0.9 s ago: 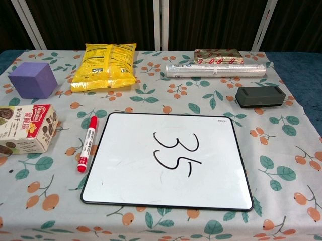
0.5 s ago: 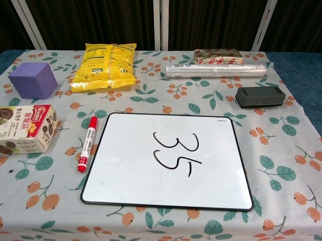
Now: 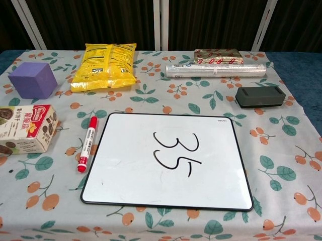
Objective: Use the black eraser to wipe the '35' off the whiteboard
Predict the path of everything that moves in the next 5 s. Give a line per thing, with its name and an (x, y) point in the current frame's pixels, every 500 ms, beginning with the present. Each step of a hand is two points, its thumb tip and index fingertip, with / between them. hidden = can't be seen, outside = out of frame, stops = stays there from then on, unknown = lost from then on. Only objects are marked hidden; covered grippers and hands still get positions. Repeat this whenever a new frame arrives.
black eraser: (260, 97) (260, 97) (260, 97) (260, 97) (260, 97) (260, 97) (259, 95) (248, 95) (216, 134) (208, 163) (199, 165)
five-fingered robot hand: outside outside (285, 101)/(261, 65) (267, 103)/(246, 71) (263, 103)/(248, 85) (261, 103)/(248, 88) (259, 101)/(247, 87) (250, 102)/(235, 86) (222, 144)/(199, 126) (216, 171)/(190, 154) (207, 173)/(182, 157)

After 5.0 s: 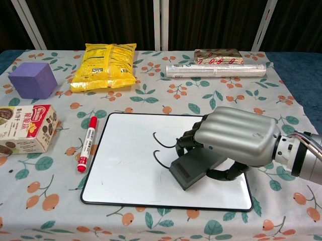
black eraser: (199, 165) (178, 154) (155, 141) (151, 128) (173, 130) (199, 147) (212, 161) (198, 139) (177, 120) (188, 82) (278, 96)
five-fingered robot hand: (207, 173)/(182, 157) (186, 161)/(162, 145) (162, 149)/(140, 133) (157, 135)/(137, 119) (178, 138)/(158, 122) (206, 156)/(183, 139) (220, 170)/(195, 153) (204, 148)/(183, 130) (181, 128)/(164, 112) (191, 92)/(174, 71) (279, 105)/(264, 87)

